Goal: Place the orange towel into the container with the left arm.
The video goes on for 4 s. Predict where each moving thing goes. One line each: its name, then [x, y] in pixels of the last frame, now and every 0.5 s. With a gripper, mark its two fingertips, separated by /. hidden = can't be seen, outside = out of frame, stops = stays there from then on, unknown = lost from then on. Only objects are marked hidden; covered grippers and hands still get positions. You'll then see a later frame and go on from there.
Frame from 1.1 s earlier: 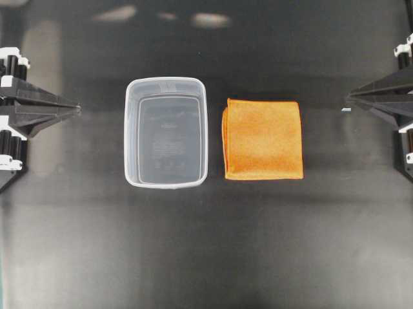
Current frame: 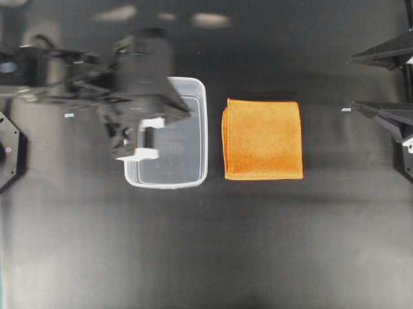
orange towel: [263, 140] [263, 140] [263, 140] [265, 144] [232, 130] [199, 116] [186, 120] [177, 129] [169, 138]
left gripper: [191, 111]/[190, 116] [267, 90]/[263, 117] [267, 112]/[261, 148] [260, 135]/[258, 143] [223, 120]/[222, 127] [186, 104]/[185, 111] [172, 102]/[170, 117] [163, 102]/[160, 128] [155, 103]/[151, 140]
right gripper: [348, 61]/[351, 104] [363, 56]/[368, 100] [367, 55]/[370, 99] stops

